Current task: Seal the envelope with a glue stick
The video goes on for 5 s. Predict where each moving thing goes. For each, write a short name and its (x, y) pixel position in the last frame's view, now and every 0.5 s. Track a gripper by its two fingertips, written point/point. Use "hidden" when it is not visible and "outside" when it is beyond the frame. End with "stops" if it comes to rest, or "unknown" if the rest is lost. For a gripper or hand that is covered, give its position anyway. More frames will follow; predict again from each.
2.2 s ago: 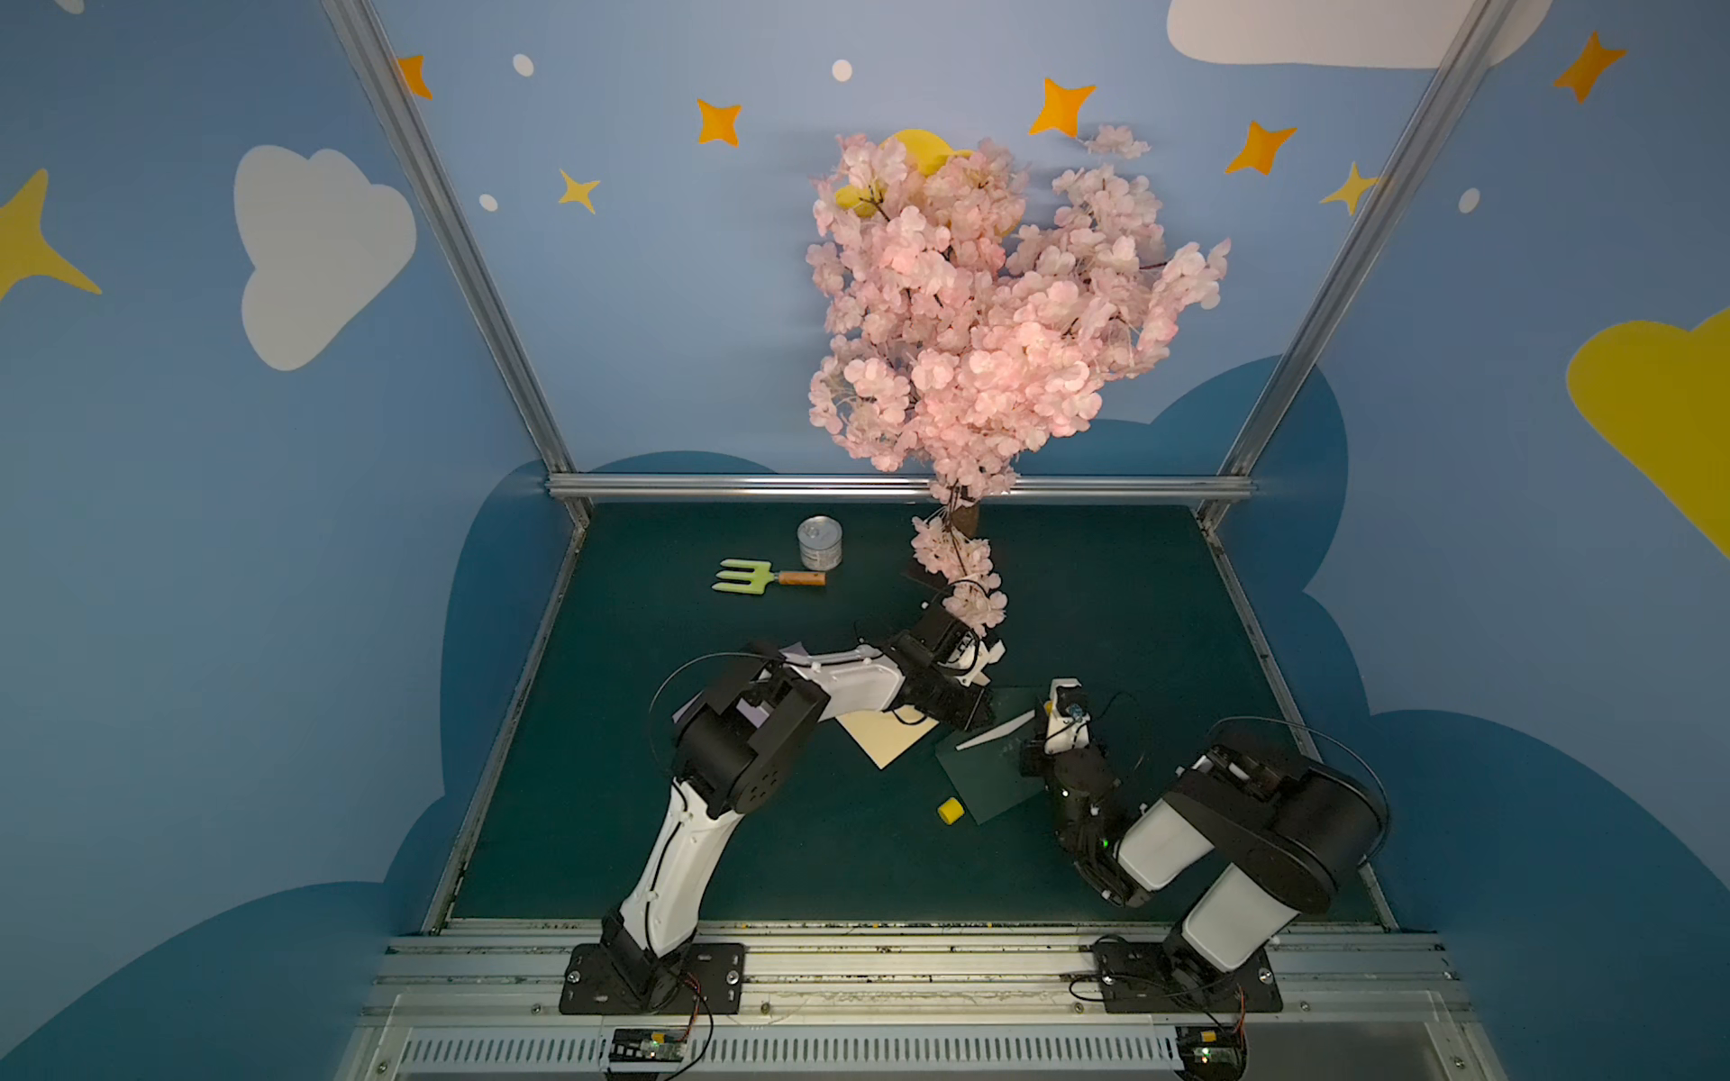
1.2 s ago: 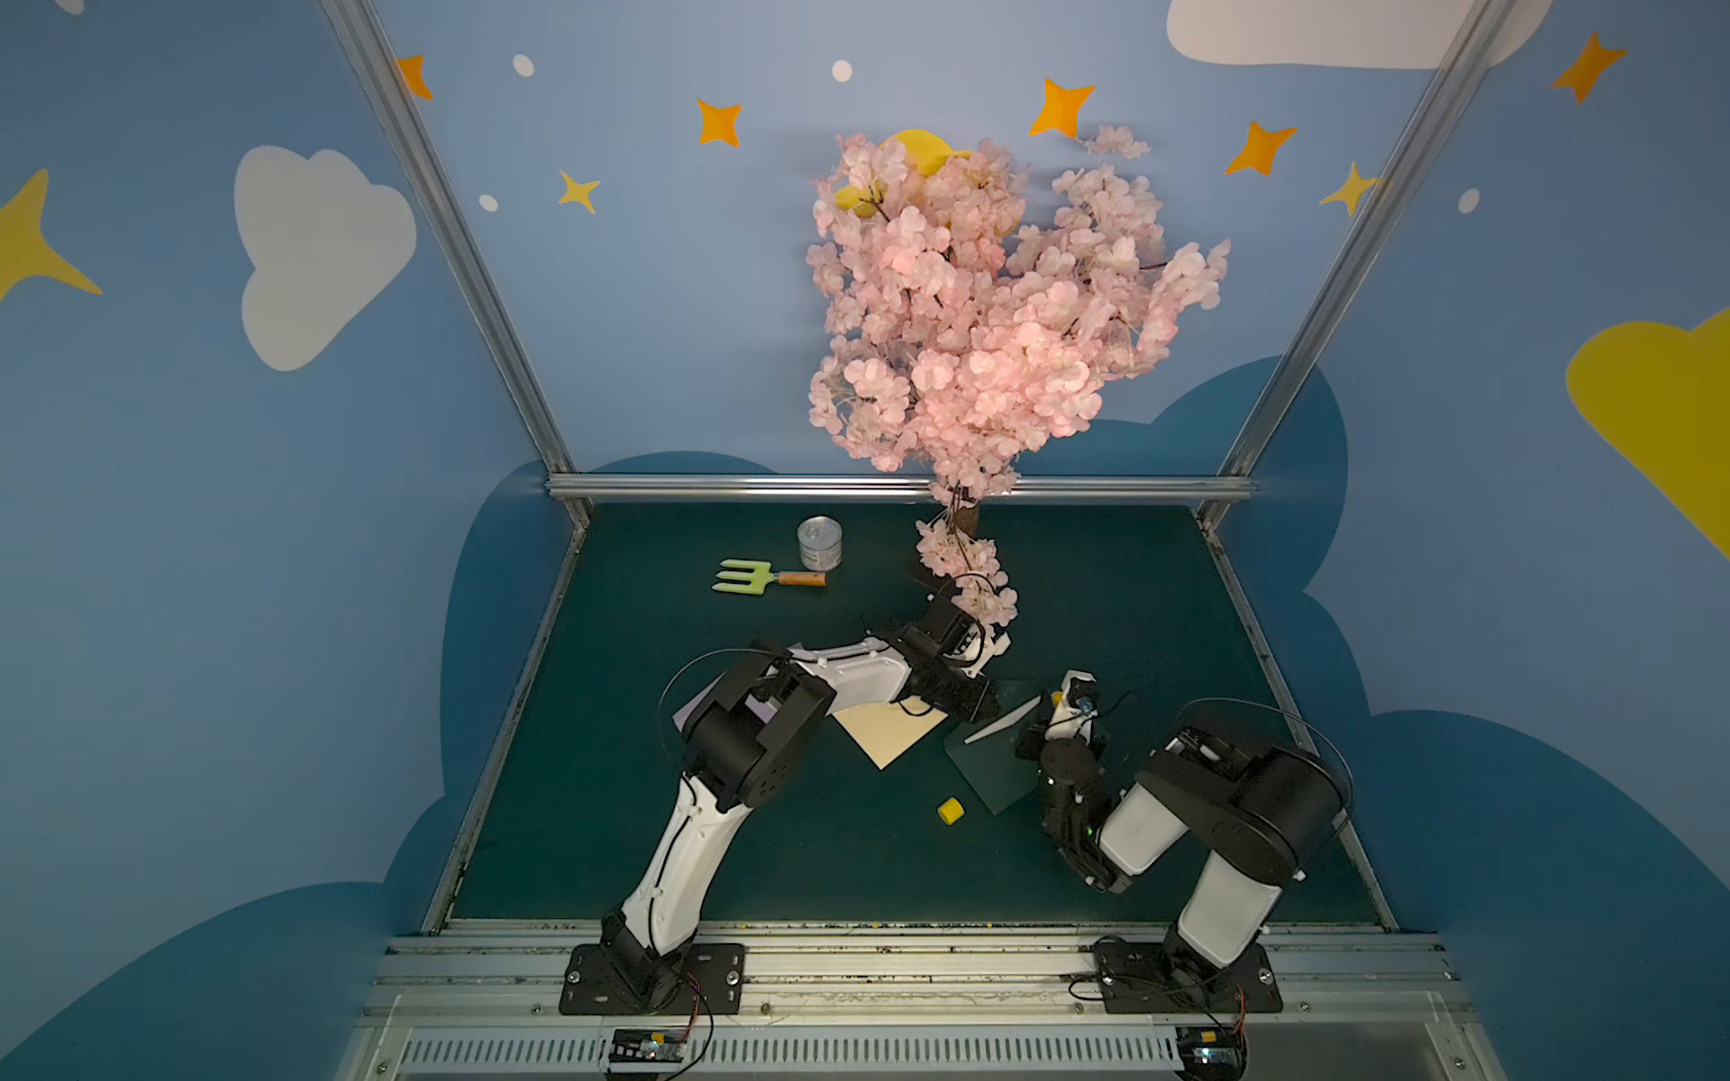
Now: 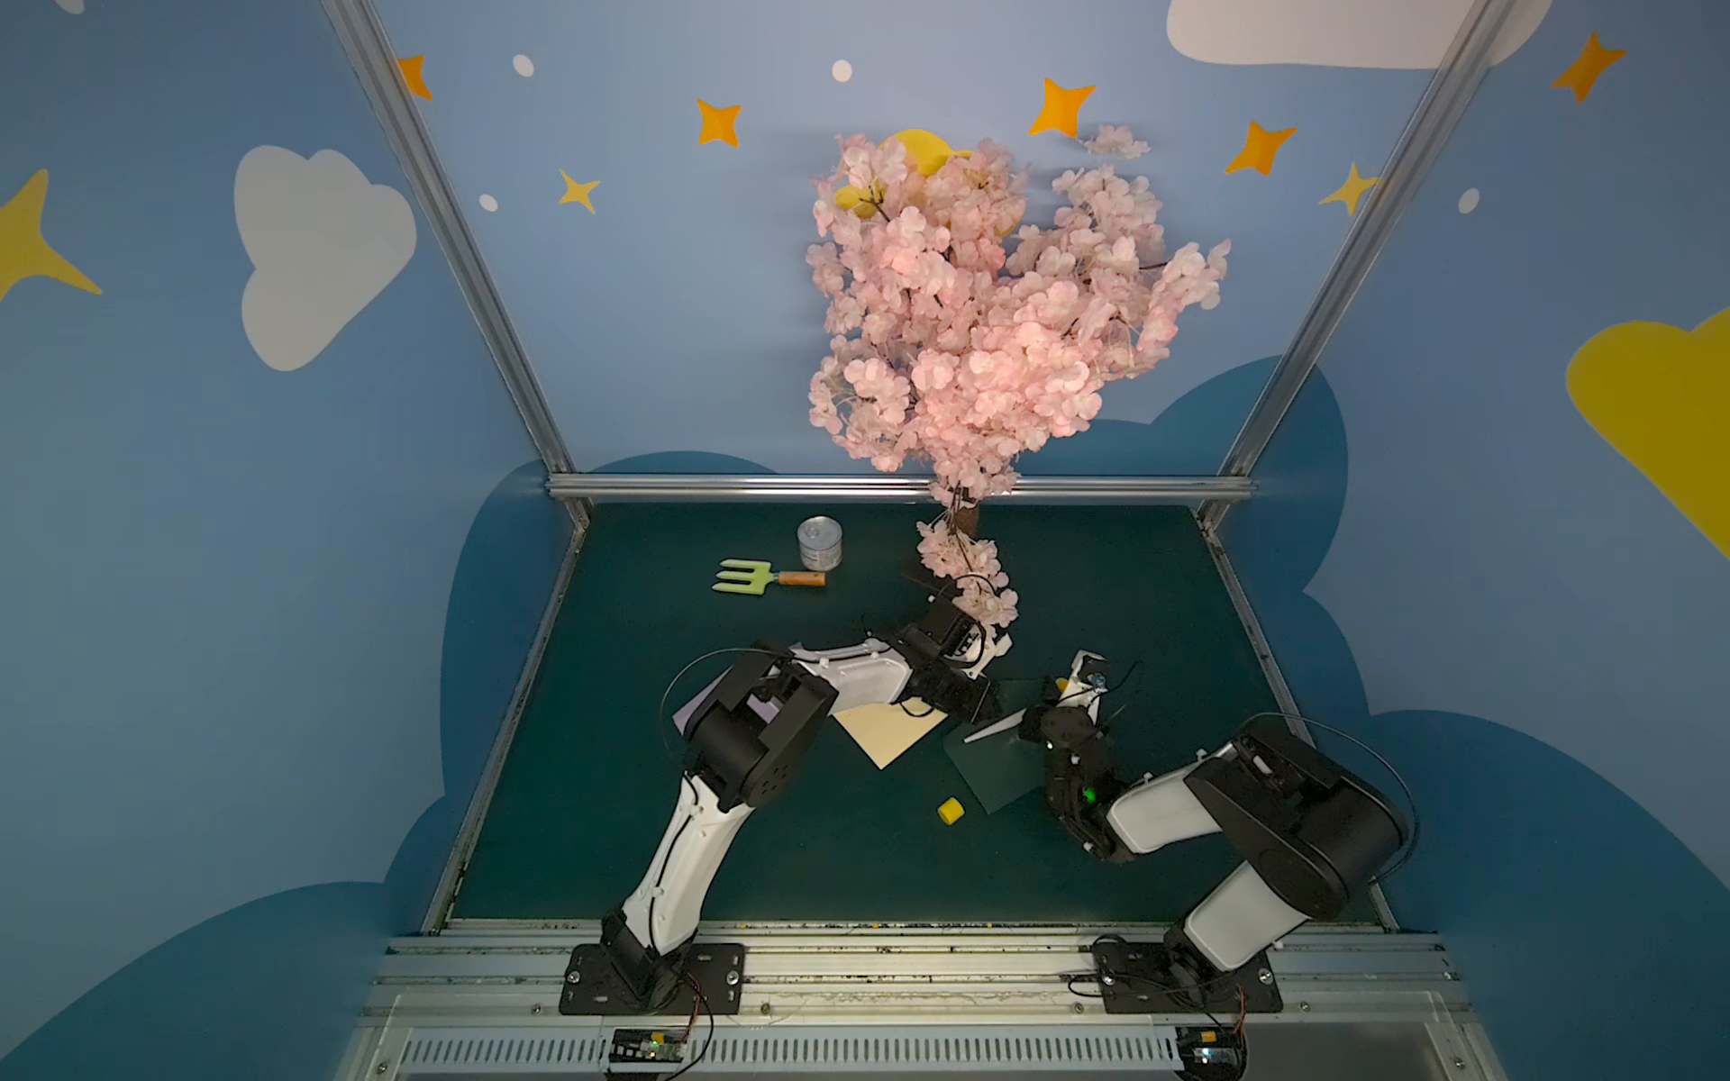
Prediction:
yellow and white glue stick: (1062, 695) (1027, 707) (1027, 712) (1049, 705) (1058, 701) (1067, 697) (1076, 698) (1086, 700) (1114, 702) (1130, 707) (1130, 713)
left gripper: (1000, 711)/(992, 719) (1000, 711)/(992, 719) (1000, 711)/(992, 719) (1000, 711)/(992, 719) (1000, 711)/(992, 719) (1000, 711)/(992, 719) (1000, 711)/(992, 719) (1000, 711)/(992, 719) (1005, 714)/(995, 722) (1001, 699)/(991, 708) (989, 670)/(981, 681)
right gripper: (1049, 697)/(1073, 697) (1015, 713)/(1037, 705) (1016, 719)/(1038, 709) (1038, 711)/(1060, 703) (1047, 706)/(1069, 698) (1056, 703)/(1078, 695) (1065, 704)/(1087, 696) (1075, 705)/(1096, 697) (1108, 712)/(1123, 694) (1129, 719)/(1139, 694) (1133, 724)/(1141, 697)

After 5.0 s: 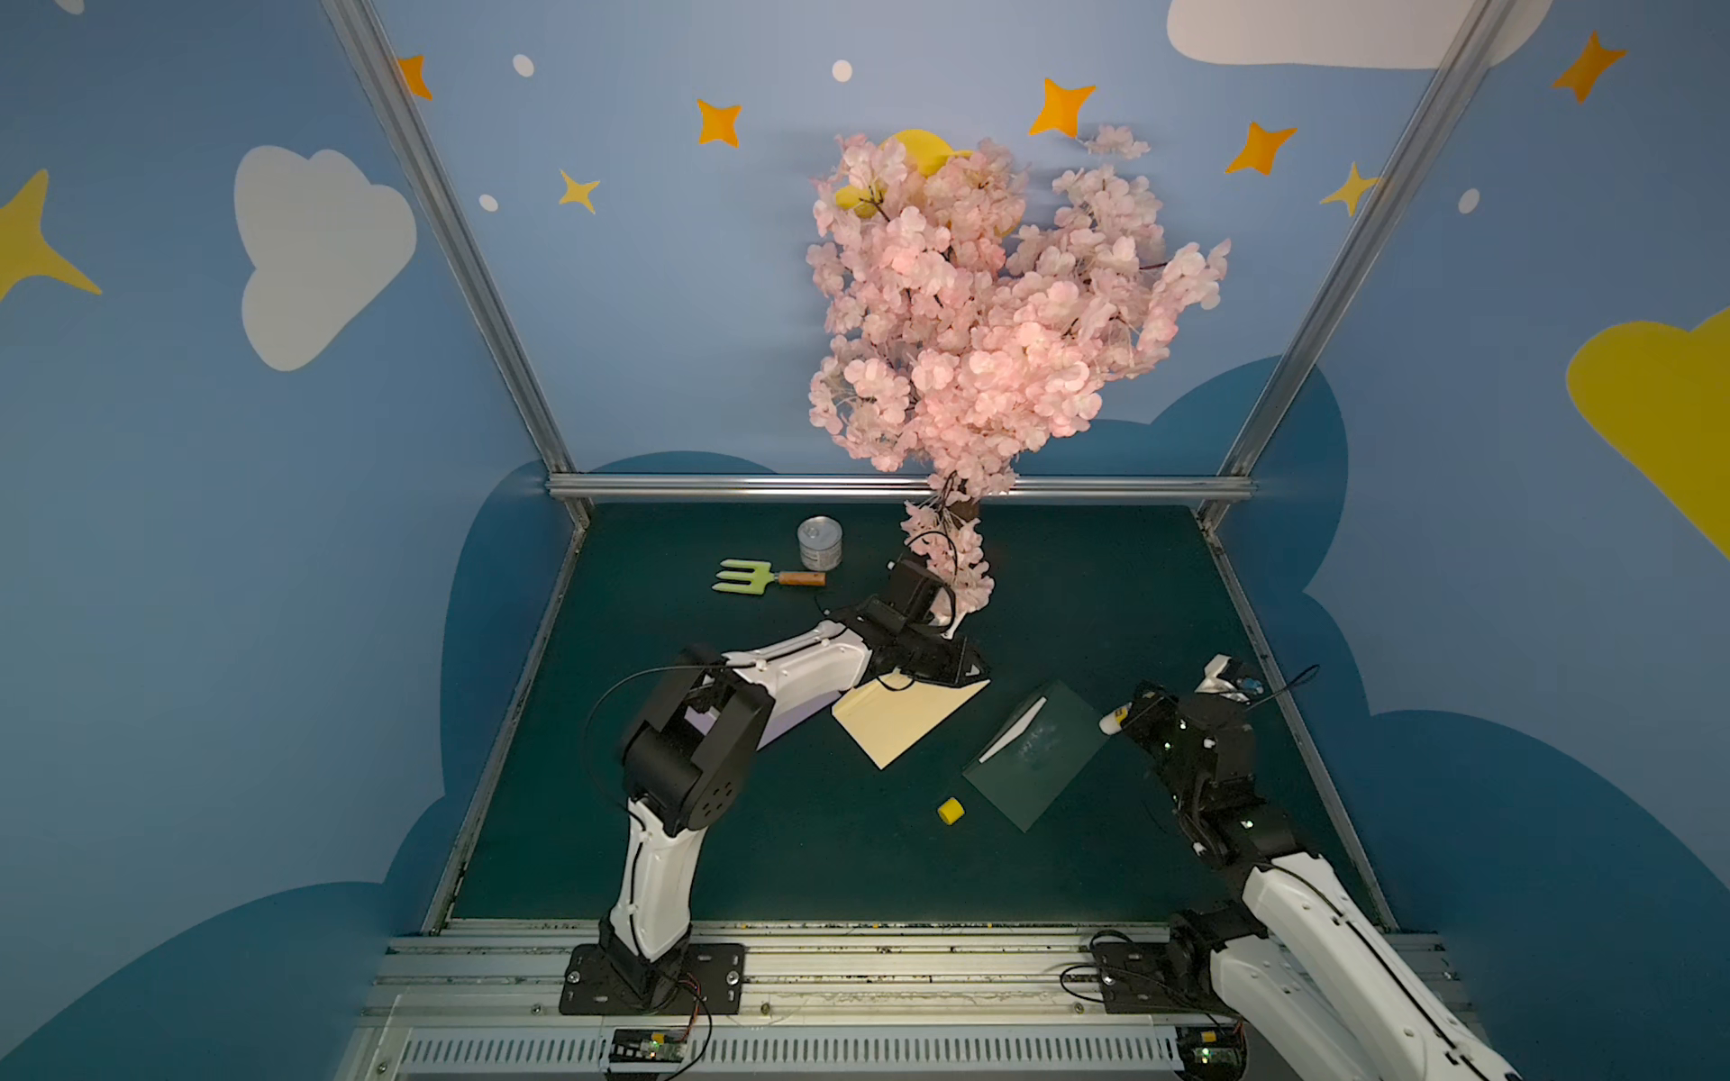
left gripper: (989, 670)/(981, 681) (1025, 708)/(1016, 716) (1033, 735)/(1022, 743) stops

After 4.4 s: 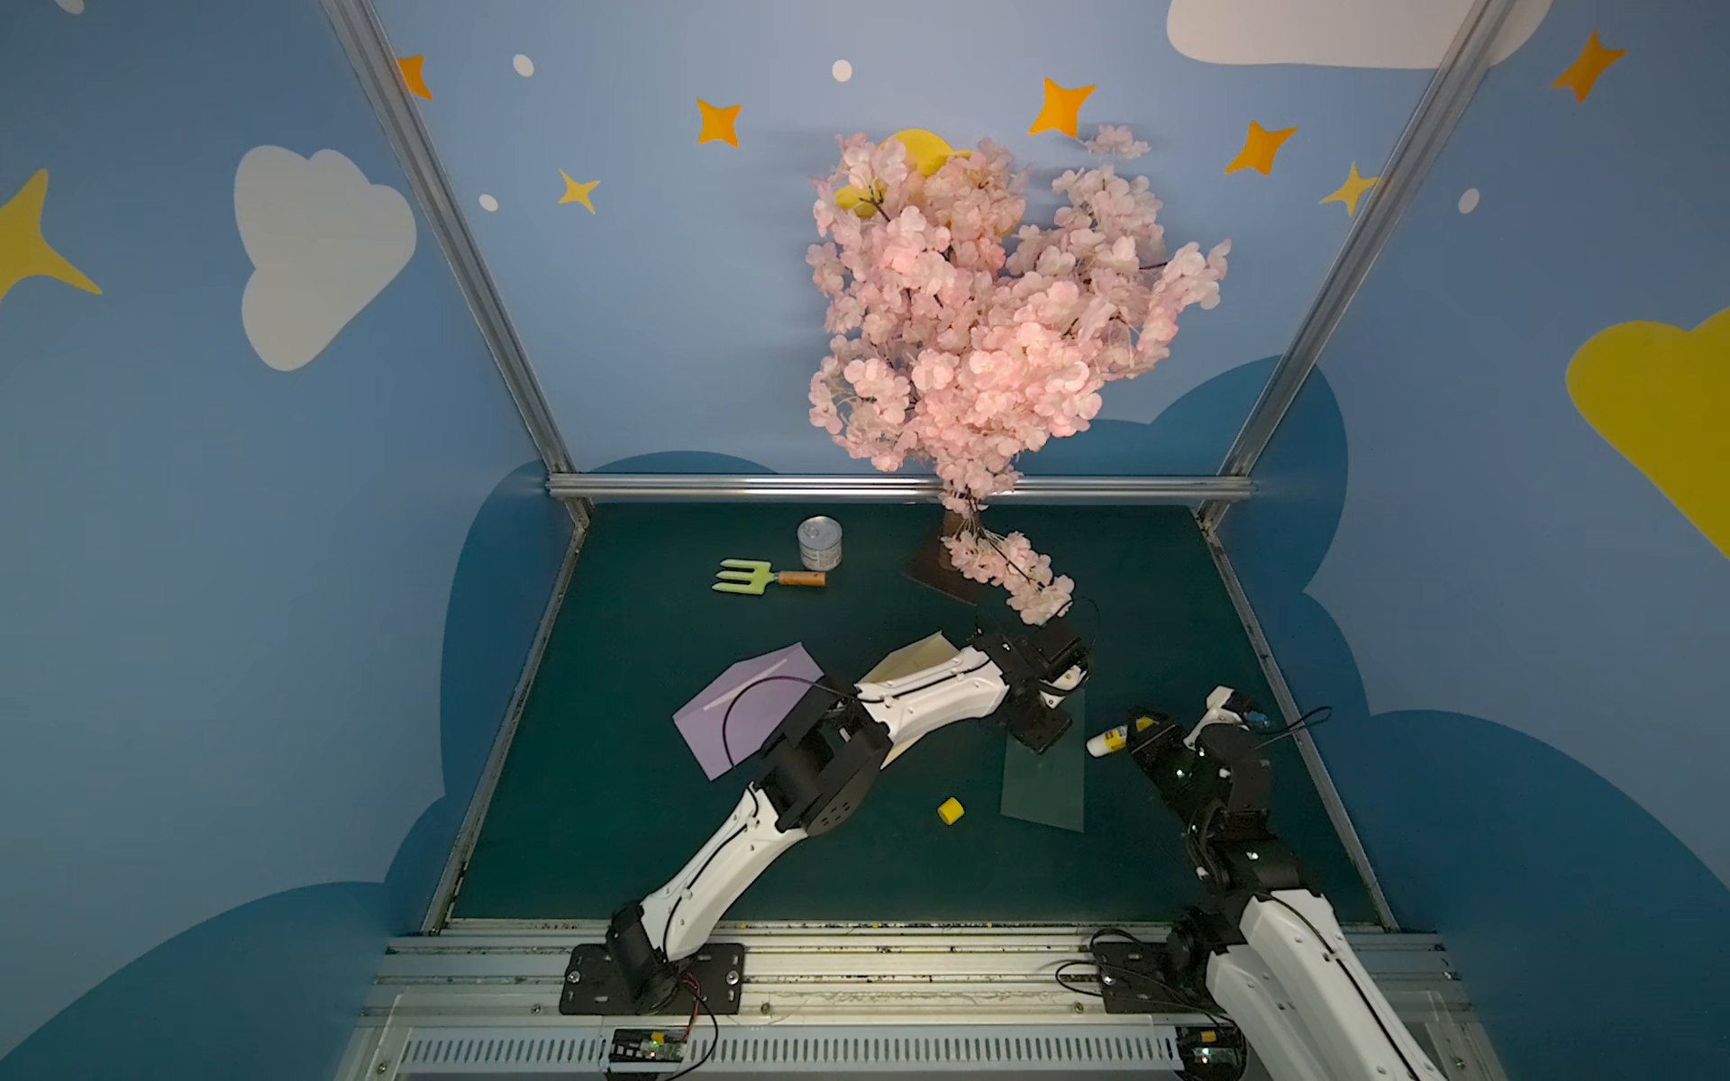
left gripper: (1051, 738)/(1041, 746) (1045, 742)/(1034, 750) (1039, 750)/(1028, 758) (1042, 760)/(1032, 768) (1039, 769)/(1028, 777) (1038, 771)/(1027, 779) (1038, 762)/(1028, 770) (1040, 747)/(1029, 755) (1041, 732)/(1030, 740) (1033, 732)/(1022, 741) (1041, 759)/(1030, 767)

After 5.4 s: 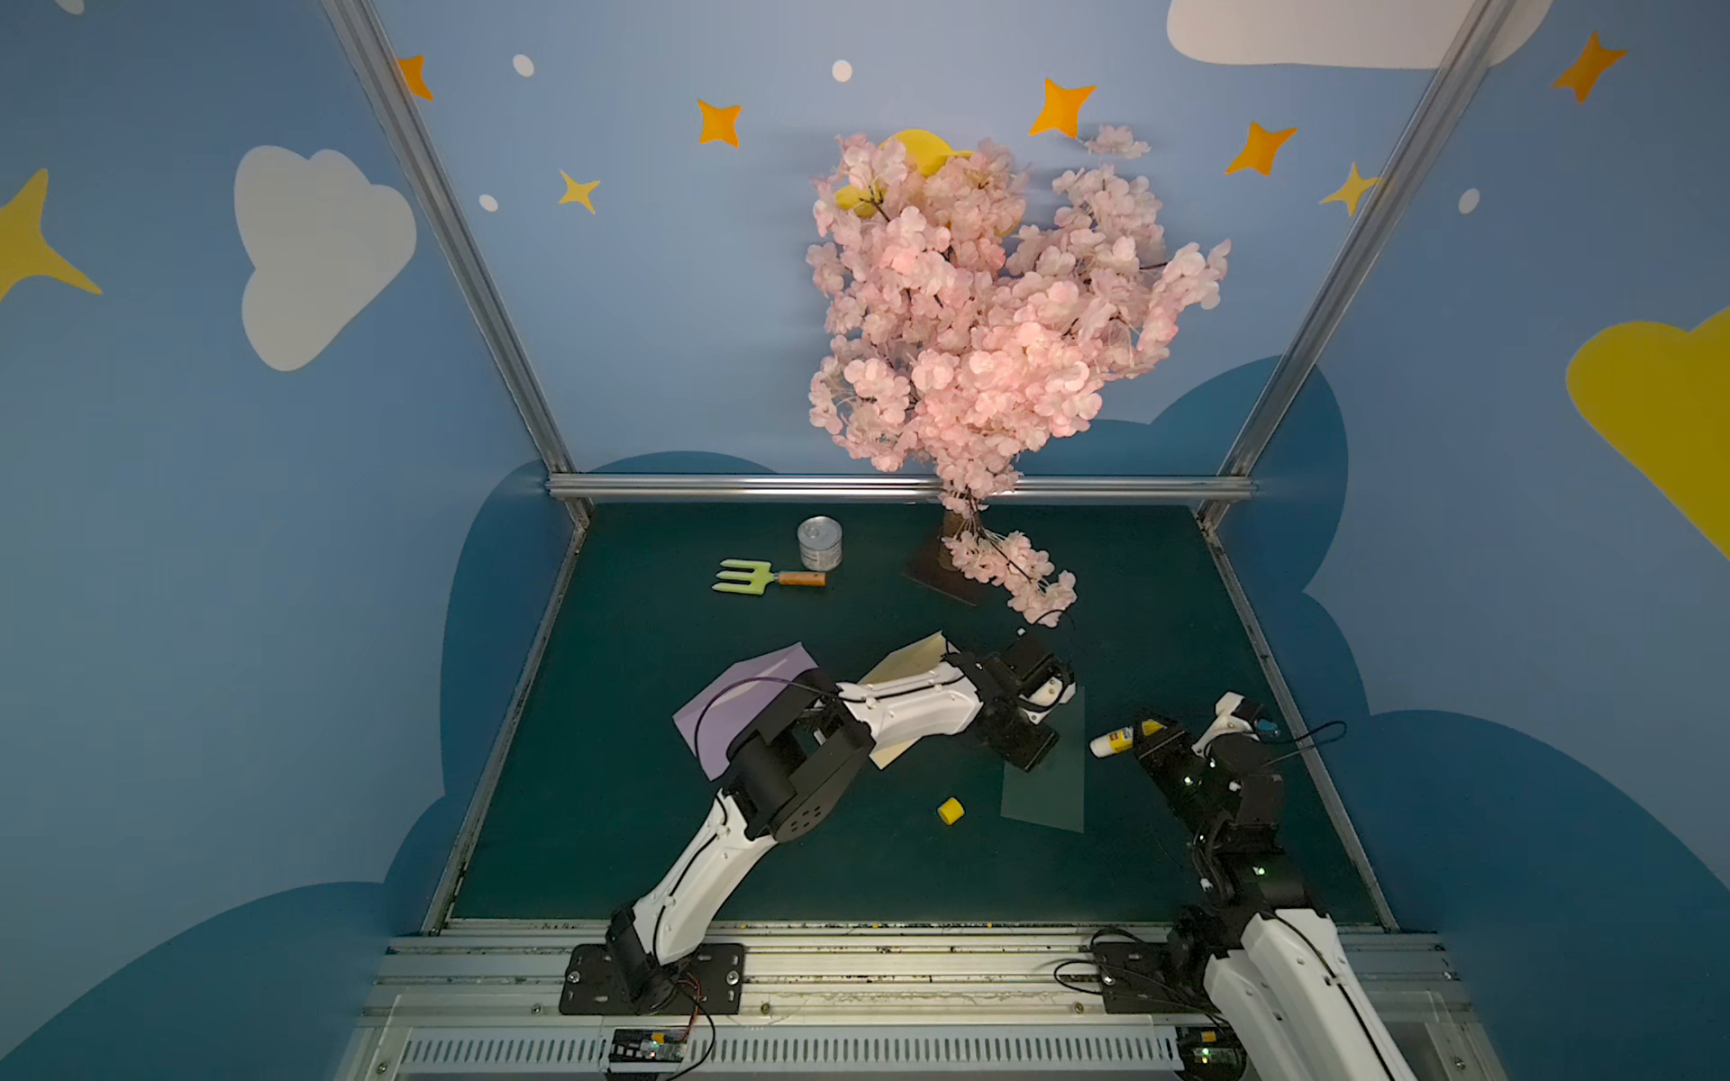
cream envelope: (905, 700) (905, 700) (905, 700) (905, 700) (907, 700) (910, 700) (920, 724) (911, 734) stops
yellow and white glue stick: (1127, 738) (1110, 735) (1052, 722) (994, 708) (958, 690) (953, 664) (936, 675) (926, 683) (916, 703) (925, 694) (913, 706)
left gripper: (1041, 754)/(1030, 762) (1028, 749)/(1017, 757) (978, 722)/(968, 731) (928, 695)/(919, 705) (893, 677)/(885, 687) (883, 674)/(875, 682) (892, 697)/(884, 705) (877, 711)/(869, 719) stops
right gripper: (1141, 749)/(1141, 722) (1122, 745)/(1124, 720) (1055, 725)/(1066, 713) (989, 706)/(1008, 707) (947, 684)/(971, 693) (942, 659)/(966, 667) (923, 676)/(948, 673) (913, 683)/(937, 680) (903, 705)/(927, 698) (914, 695)/(936, 691) (900, 708)/(924, 701)

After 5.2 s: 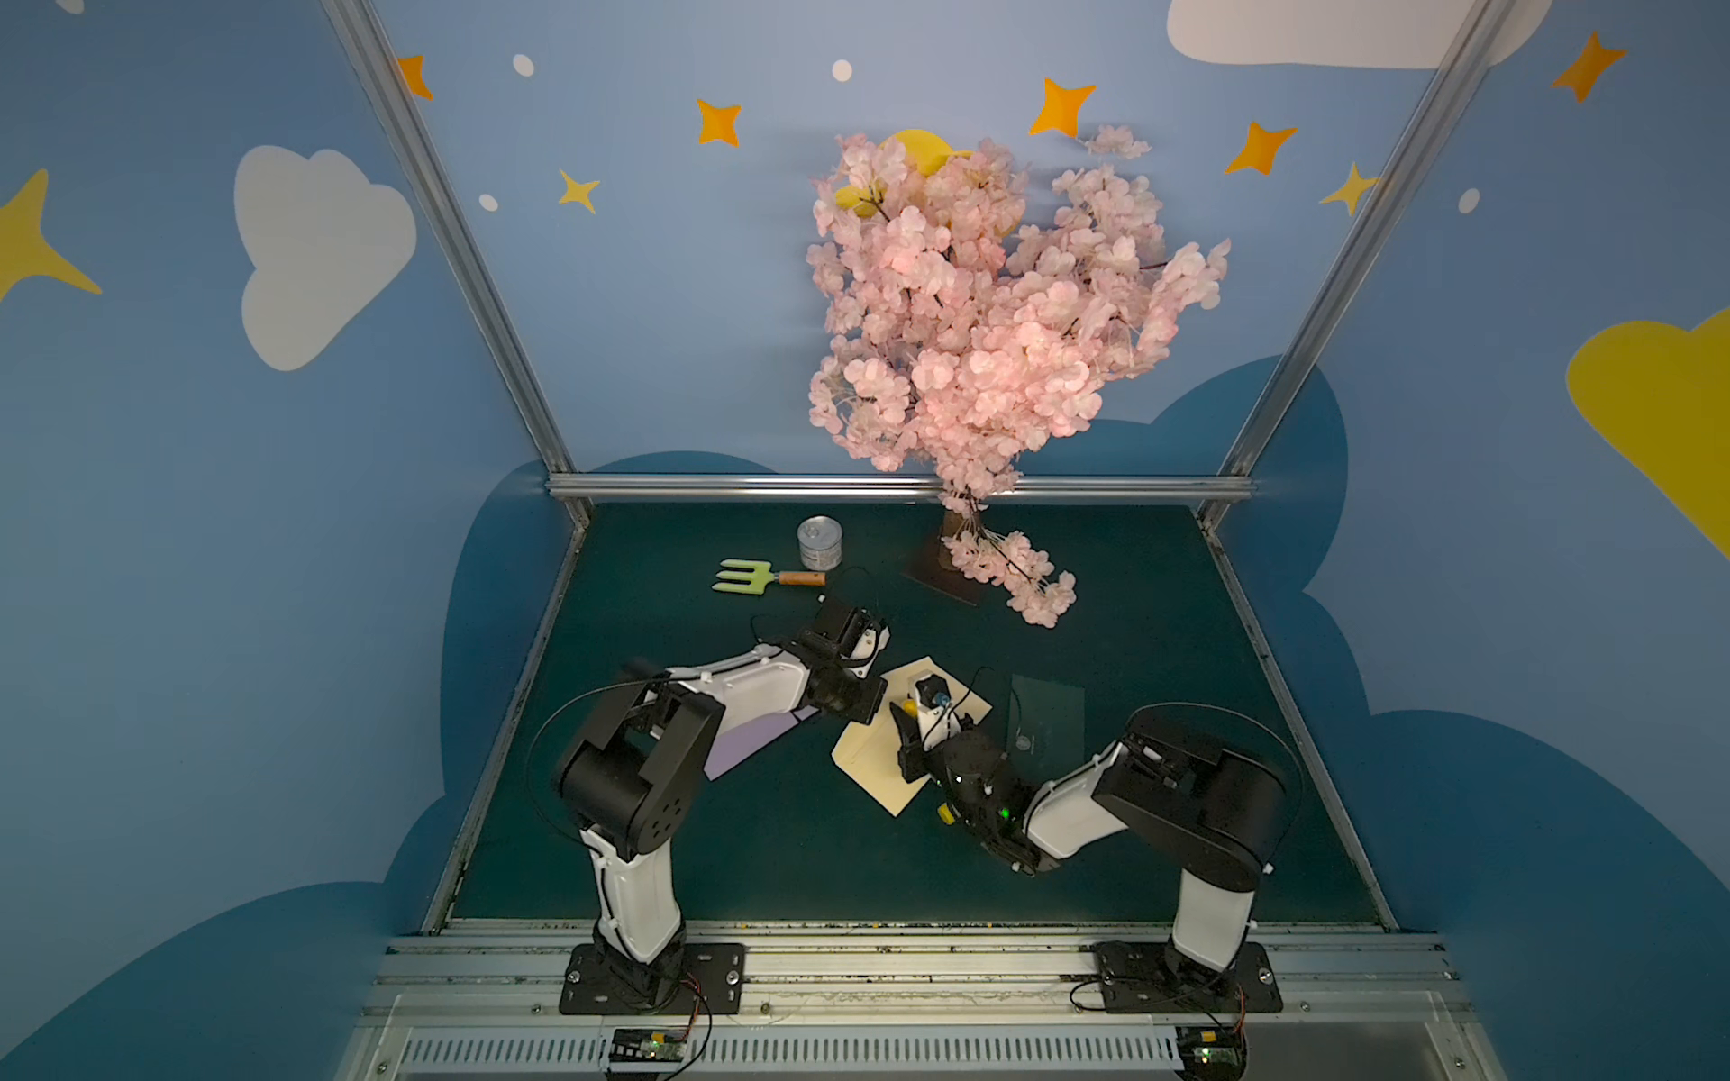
yellow and white glue stick: (908, 711) (903, 719) (908, 716) (929, 696) (949, 676) (960, 663) (963, 672) (968, 677) (978, 682) (986, 689) (989, 692)
right gripper: (895, 713)/(919, 705) (890, 722)/(914, 714) (895, 719)/(919, 712) (916, 699)/(939, 693) (938, 678)/(960, 675) (952, 666)/(974, 662) (956, 673)/(977, 669) (962, 675)/(983, 674) (972, 676)/(993, 681) (980, 680)/(1001, 689) (984, 681)/(1006, 692)

